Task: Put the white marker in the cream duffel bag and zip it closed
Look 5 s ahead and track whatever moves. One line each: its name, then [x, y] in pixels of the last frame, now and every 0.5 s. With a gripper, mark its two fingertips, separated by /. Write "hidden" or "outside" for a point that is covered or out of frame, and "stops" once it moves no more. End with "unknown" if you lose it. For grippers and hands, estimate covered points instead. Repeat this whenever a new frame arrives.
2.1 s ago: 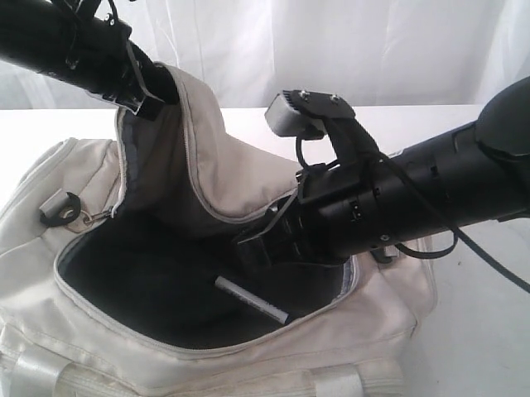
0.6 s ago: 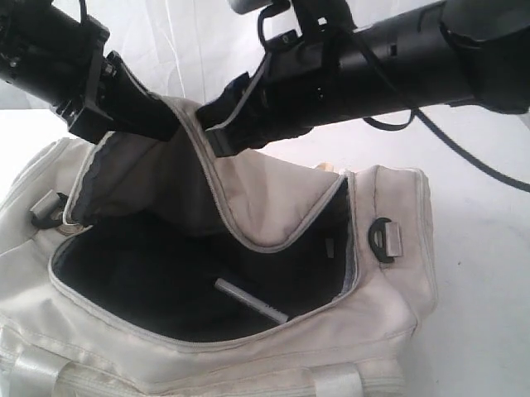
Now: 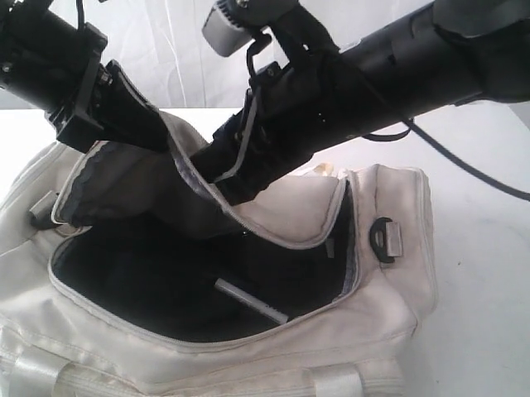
robot's left gripper: [118, 68]/[125, 74] [118, 65]/[125, 71] [109, 8]/[113, 10] outside [127, 32]/[140, 39] [129, 68]/[139, 74] [122, 71]/[131, 78] [86, 34]/[96, 45] [58, 45]/[77, 59] [72, 97]/[100, 113] [79, 126]/[95, 134]
robot's right gripper: [190, 174]/[216, 144] [211, 169]/[237, 135] [171, 194]/[200, 156] [173, 268]/[198, 230] [171, 224]/[200, 192] [176, 187]/[206, 155] [204, 202]/[232, 169] [208, 260]/[233, 224] [172, 226]/[200, 190] [139, 266]/[163, 228] [138, 258]/[160, 219]

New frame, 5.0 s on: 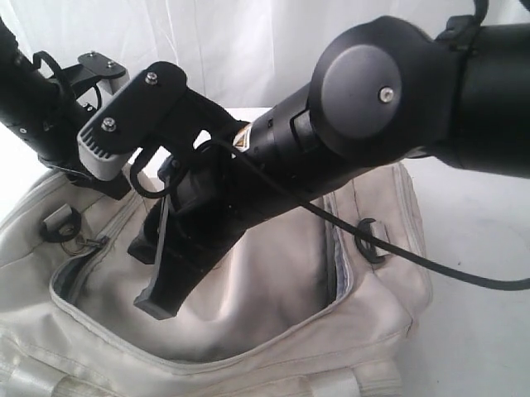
robot's left gripper: [77, 125]/[97, 135] [72, 132]/[75, 133] [69, 120]/[72, 121] [69, 118]/[73, 119] [67, 116]/[81, 120] [80, 116]/[94, 118] [44, 94]/[67, 99] [26, 156]/[62, 163] [44, 153]/[46, 154] [20, 128]/[23, 128] outside/[22, 136]
robot's right gripper: [137, 257]/[160, 218] [116, 273]/[135, 232] [105, 265]/[121, 229] [81, 266]/[98, 229] [78, 272]/[91, 236] [79, 262]/[91, 228] [68, 259]/[81, 226] [71, 266]/[82, 232] [74, 275]/[86, 242] [72, 273]/[85, 240] [71, 271]/[84, 238]

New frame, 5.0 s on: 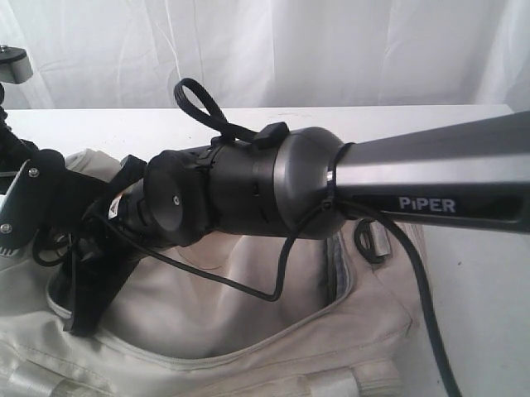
cream duffel bag: [210, 277] [210, 277] [210, 277] [210, 276] [210, 274] [210, 271] stops
robot's left gripper: outside/[22, 136] outside/[12, 121] outside/[37, 147] [24, 149]/[33, 150] [16, 132]/[25, 133] [17, 125]/[26, 125] [9, 117]/[18, 117] [20, 108]/[28, 107] [19, 107]/[28, 107] [18, 112]/[27, 113] [16, 114]/[24, 115]
robot's right gripper: [71, 271]/[84, 238] [71, 271]/[84, 239] [72, 272]/[84, 239] [71, 270]/[84, 237] [63, 256]/[81, 225] [58, 249]/[82, 222] [55, 247]/[81, 223] [51, 232]/[75, 210] [53, 252]/[79, 230] [66, 238]/[92, 219] [59, 251]/[85, 232]

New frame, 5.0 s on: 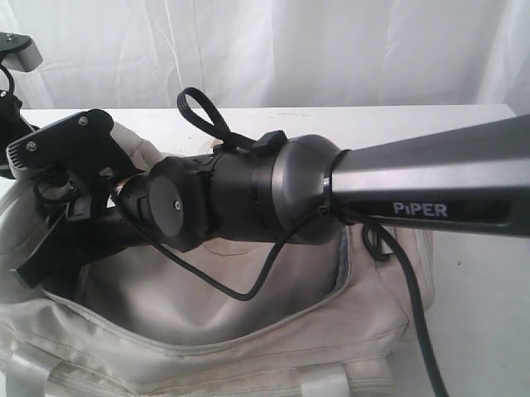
robot's right gripper: [61, 249]/[87, 230] [48, 261]/[73, 239] [61, 267]/[61, 267] [62, 280]/[65, 277] [64, 260]/[91, 236] [61, 254]/[89, 233] [55, 254]/[83, 233] [55, 253]/[73, 241] [62, 248]/[63, 248] [63, 265]/[63, 265] [54, 264]/[78, 240]

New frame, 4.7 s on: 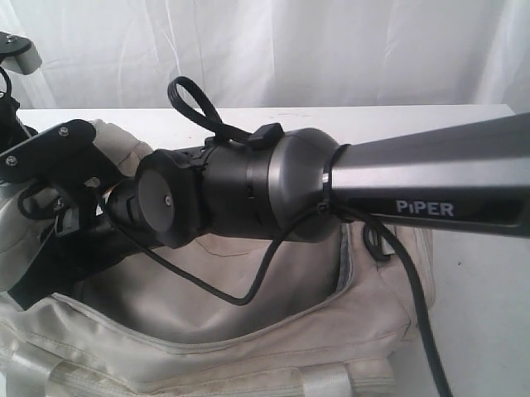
robot's left gripper: [11, 114]/[20, 116] [9, 109]/[18, 111] [10, 109]/[19, 111] [6, 112]/[15, 115] outside/[7, 127] outside outside outside/[3, 130] outside/[4, 128] [2, 125]/[11, 128] [25, 116]/[33, 118]
robot's right gripper: [54, 269]/[75, 250] [86, 265]/[99, 250] [88, 268]/[101, 252] [69, 290]/[90, 263] [50, 316]/[81, 271] [47, 312]/[72, 272] [52, 299]/[63, 283] [55, 318]/[76, 287] [45, 316]/[71, 282] [48, 322]/[76, 288] [73, 295]/[102, 264]

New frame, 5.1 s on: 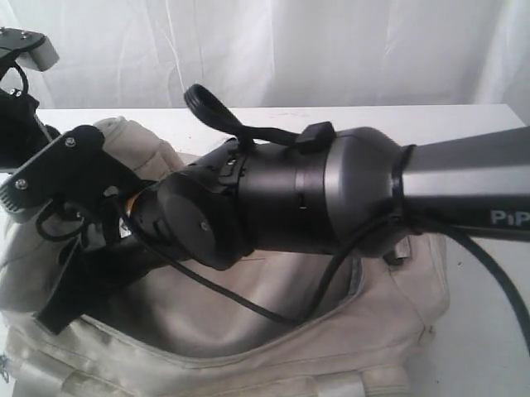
cream duffel bag: [219, 269] [228, 263] [230, 261] [232, 261] [233, 260] [235, 259] [236, 258] [239, 256] [243, 254] [248, 255] [250, 260]
robot's left gripper: [30, 114]/[38, 115] [39, 90]/[47, 90] [40, 91]/[48, 91] [43, 94]/[51, 94] [45, 91]/[53, 91] [45, 91]/[53, 91] [45, 87]/[53, 87] [51, 86]/[58, 86] [57, 82]/[64, 81] [59, 83]/[66, 82] [61, 87]/[68, 86]
robot's right gripper: [78, 287]/[106, 257] [142, 326]/[169, 296] [128, 274]/[136, 267] [108, 223]/[108, 223] [130, 217]/[130, 217] [137, 275]/[167, 255] [146, 242]/[178, 223] [154, 241]/[186, 225] [149, 218]/[178, 210] [166, 227]/[176, 225] [133, 265]/[143, 260]

